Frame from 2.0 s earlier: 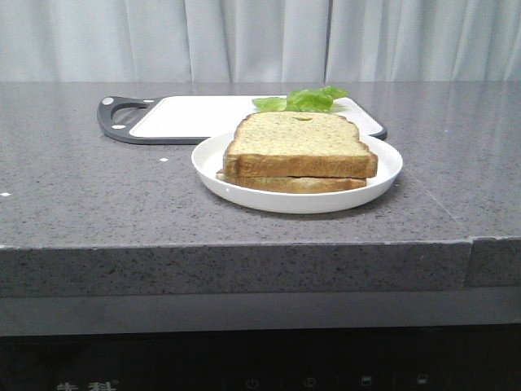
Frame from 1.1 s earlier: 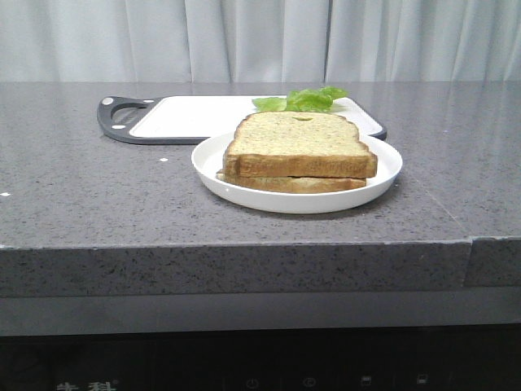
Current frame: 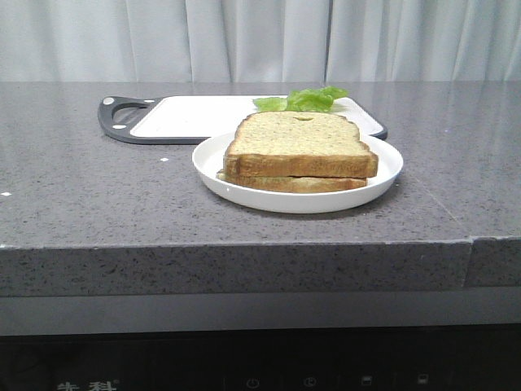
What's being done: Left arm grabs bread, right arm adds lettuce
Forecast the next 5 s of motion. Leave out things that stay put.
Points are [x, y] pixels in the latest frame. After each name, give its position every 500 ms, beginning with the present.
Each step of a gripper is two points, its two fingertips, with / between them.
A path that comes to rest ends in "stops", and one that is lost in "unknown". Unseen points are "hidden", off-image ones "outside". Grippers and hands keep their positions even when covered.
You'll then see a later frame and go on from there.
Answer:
slice of bread: [300, 145] [300, 145] [300, 145] [300, 145] [299, 144] [298, 139] [206, 90] [114, 45] [76, 38] [38, 31] [10, 26]
green lettuce leaf: [300, 103] [300, 103] [300, 103] [300, 103] [300, 103] [300, 103] [300, 103] [299, 103] [299, 103] [298, 103] [299, 91]
left gripper: outside outside [85, 44]/[176, 17] [142, 87]/[226, 68] [222, 139]/[286, 132] [245, 125]/[266, 119] outside outside outside outside outside

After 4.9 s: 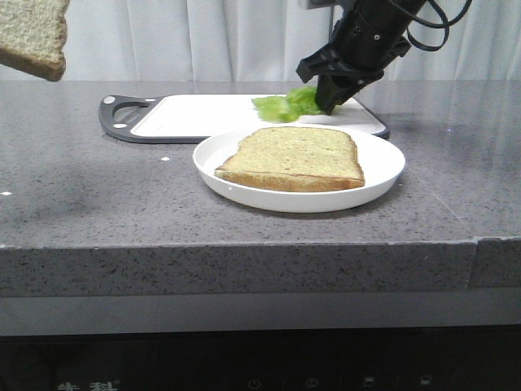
slice of bread: [10, 26] [10, 26] [10, 26] [10, 27] [10, 27] [10, 27] [13, 28] [54, 33] [217, 45] [318, 73] [299, 114]
green lettuce leaf: [298, 103] [301, 53] [304, 64] [306, 98] [300, 136] [301, 138] [301, 138] [301, 138] [301, 138] [301, 139] [301, 143]
left gripper: outside outside outside outside outside outside outside outside outside [264, 52]/[280, 37] [242, 99]/[269, 75]
right gripper: [325, 112]/[332, 105] [332, 70]/[337, 61] [349, 82]/[348, 71] [363, 114]/[355, 101] [351, 148]/[344, 135] [352, 136]/[343, 123] [373, 92]/[358, 77] outside outside outside outside

